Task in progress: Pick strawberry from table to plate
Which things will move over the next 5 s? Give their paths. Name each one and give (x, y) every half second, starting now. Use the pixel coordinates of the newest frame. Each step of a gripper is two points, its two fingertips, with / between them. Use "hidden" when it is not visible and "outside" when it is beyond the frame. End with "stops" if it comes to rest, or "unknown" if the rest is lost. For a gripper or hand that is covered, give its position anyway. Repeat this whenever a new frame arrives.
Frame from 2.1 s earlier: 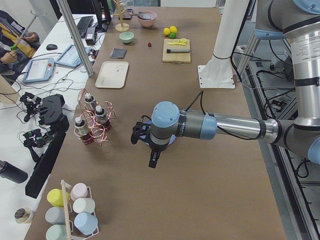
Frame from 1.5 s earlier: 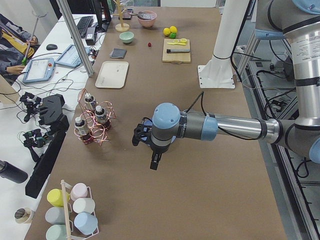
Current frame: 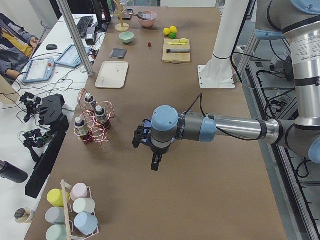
blue plate: (158, 132) (158, 132) (158, 132) (158, 132) (158, 132) (158, 132) (158, 132) (158, 132) (158, 132) (157, 115) (156, 97)
robot's left gripper: (155, 167)/(160, 150) (156, 168)/(161, 150) (156, 168)/(161, 151) (157, 169)/(162, 152) (152, 164)/(156, 148) (148, 155)/(152, 142) (148, 153)/(152, 141) (151, 152)/(154, 141) (153, 149)/(154, 145) (155, 136)/(155, 135) (155, 110)/(155, 109)
robot's right gripper: (161, 1)/outside (161, 1)/outside (161, 1)/outside (161, 1)/outside (162, 3)/outside (162, 4)/(160, 1) (162, 5)/(160, 2) (162, 6)/(159, 3) (162, 6)/(159, 3) (158, 8)/(155, 5) (154, 22)/(151, 19)

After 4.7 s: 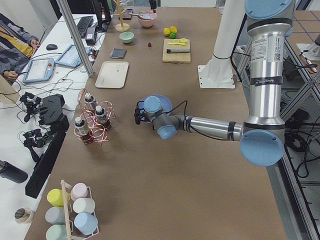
blue plate: (156, 108) (157, 89) (160, 73) (163, 73) (166, 73) stops
red strawberry: (150, 44) (150, 44) (150, 44) (150, 44) (150, 44) (149, 45) (150, 48) (159, 61) (165, 68) (168, 71) (170, 74)
robot's left gripper: (155, 125)/(155, 124) (157, 100)/(157, 99) (165, 84)/(165, 84) (169, 80)/(169, 80) (170, 81)/(170, 80) (172, 83)/(169, 75) (167, 88)/(165, 79) (157, 106)/(157, 96) (152, 115)/(153, 105) stops
robot's right gripper: (155, 13)/(153, 9) (152, 30)/(150, 26) (152, 40)/(150, 36) (151, 45)/(149, 40) (152, 47)/(150, 42) (151, 46)/(150, 45) (149, 48)/(149, 47) (157, 61)/(157, 60) (169, 72)/(169, 70) (171, 74)/(171, 72) (166, 68)/(166, 63)

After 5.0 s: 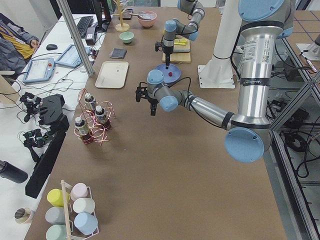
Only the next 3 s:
robot's left gripper: (153, 115)/(154, 104) (152, 122)/(154, 110) (149, 145)/(153, 131) (150, 156)/(156, 141) (152, 161)/(157, 145) stops
robot's right gripper: (167, 69)/(166, 63) (155, 35)/(154, 30) (153, 10)/(151, 6) (158, 3)/(155, 0) stops

